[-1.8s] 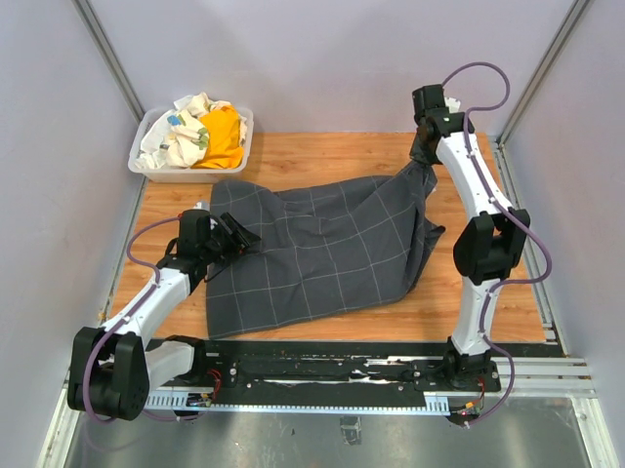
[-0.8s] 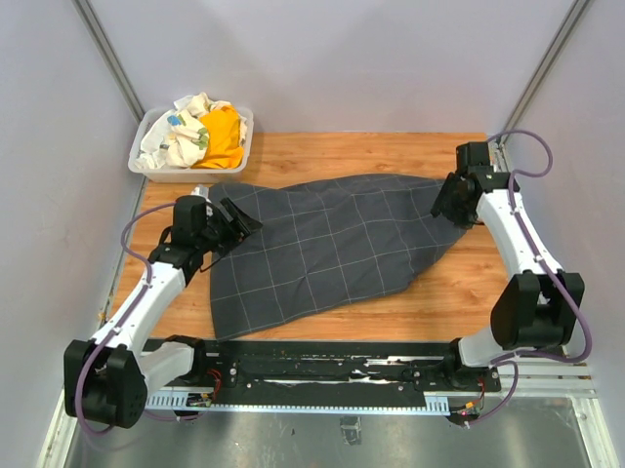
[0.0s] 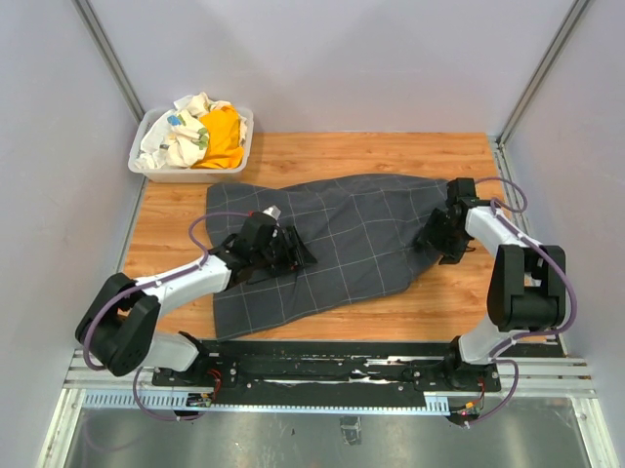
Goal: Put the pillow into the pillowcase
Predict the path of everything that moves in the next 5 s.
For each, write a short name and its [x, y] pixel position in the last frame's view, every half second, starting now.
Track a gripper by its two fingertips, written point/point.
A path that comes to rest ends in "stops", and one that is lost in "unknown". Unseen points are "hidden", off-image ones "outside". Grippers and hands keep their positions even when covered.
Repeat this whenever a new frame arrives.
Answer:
dark grey checked pillowcase: [318, 249] [312, 241] [308, 236] [311, 237] [310, 236] [306, 238] [293, 237] [288, 239] stops
robot's left gripper: [297, 268]/[315, 260] [276, 258]/[293, 250] [275, 258]/[293, 249] [275, 258]/[293, 250] [262, 255]/[281, 246] [250, 254]/[268, 245] stops
robot's right gripper: [420, 250]/[440, 262] [422, 257]/[422, 257] [445, 208]/[445, 209] [434, 220]/[449, 226] [443, 231]/[461, 240] [430, 239]/[438, 243] [418, 180]/[419, 180] [338, 173]/[338, 173] [366, 196]/[381, 198] [365, 209]/[378, 213] [350, 205]/[362, 209]

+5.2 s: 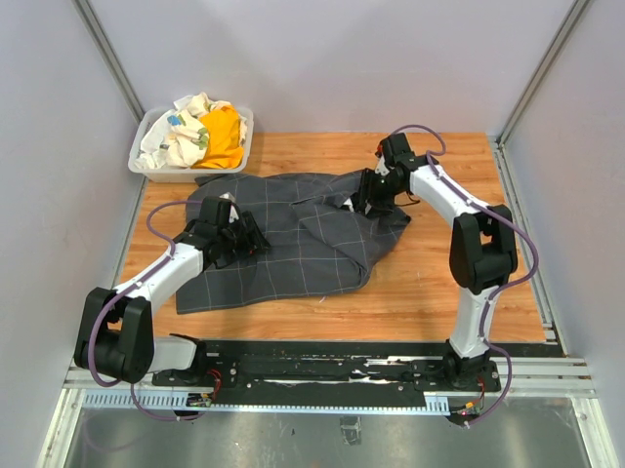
dark grey checked pillowcase: [286, 239] [285, 239] [284, 239] [284, 239] [281, 239] [280, 240] [279, 240] [286, 241] [299, 243] [308, 245] [309, 245]
robot's right gripper: [353, 213]/[366, 216] [359, 228]/[373, 232] [351, 220]/[366, 224] [341, 228]/[354, 231] [350, 241]/[356, 242] [342, 245]/[355, 247] [346, 254]/[347, 254] [398, 244]/[399, 244] [436, 296]/[446, 298] [431, 273]/[452, 279] [419, 212]/[434, 221]

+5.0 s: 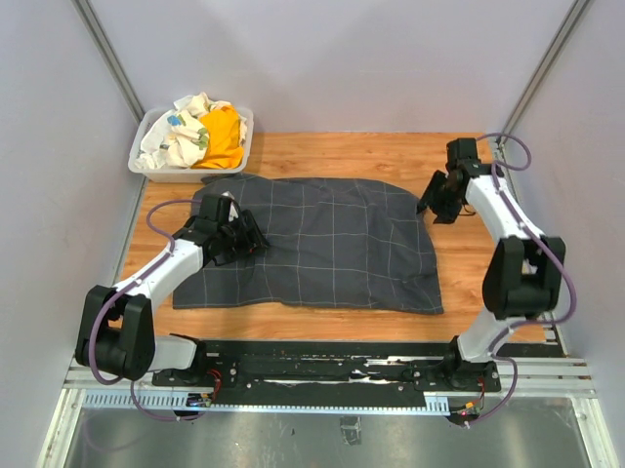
robot's left gripper: [249, 254]/[268, 244] [249, 254]/[268, 244] [250, 254]/[268, 244] [252, 252]/[270, 242] [248, 250]/[268, 239] [240, 239]/[263, 228] [228, 224]/[253, 212] [230, 231]/[254, 218] [227, 232]/[251, 219] [237, 227]/[259, 214] [247, 209]/[268, 195]
robot's right gripper: [420, 213]/[434, 221] [409, 205]/[423, 214] [421, 204]/[422, 205] [440, 161]/[452, 169] [436, 182]/[452, 192] [412, 203]/[432, 213] [393, 233]/[415, 240] [392, 269]/[414, 276] [408, 285]/[433, 294] [402, 197]/[423, 204] [380, 183]/[399, 188]

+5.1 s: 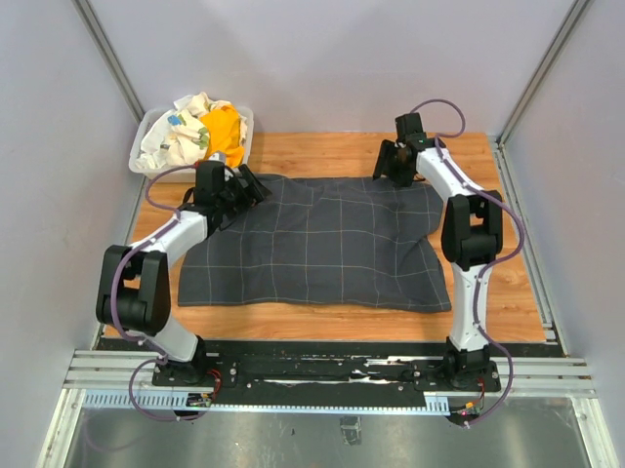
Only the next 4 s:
robot's left gripper: [250, 206]/[270, 192] [253, 206]/[272, 192] [252, 206]/[272, 192] [242, 198]/[263, 184] [221, 187]/[247, 174] [221, 206]/[246, 193] [222, 211]/[248, 198] [215, 204]/[244, 190] [212, 199]/[242, 186]
robot's right gripper: [375, 179]/[393, 185] [371, 184]/[388, 190] [401, 177]/[418, 183] [412, 165]/[433, 174] [409, 151]/[434, 163] [385, 194]/[413, 199] [383, 224]/[415, 228] [384, 209]/[417, 212] [392, 199]/[427, 201]

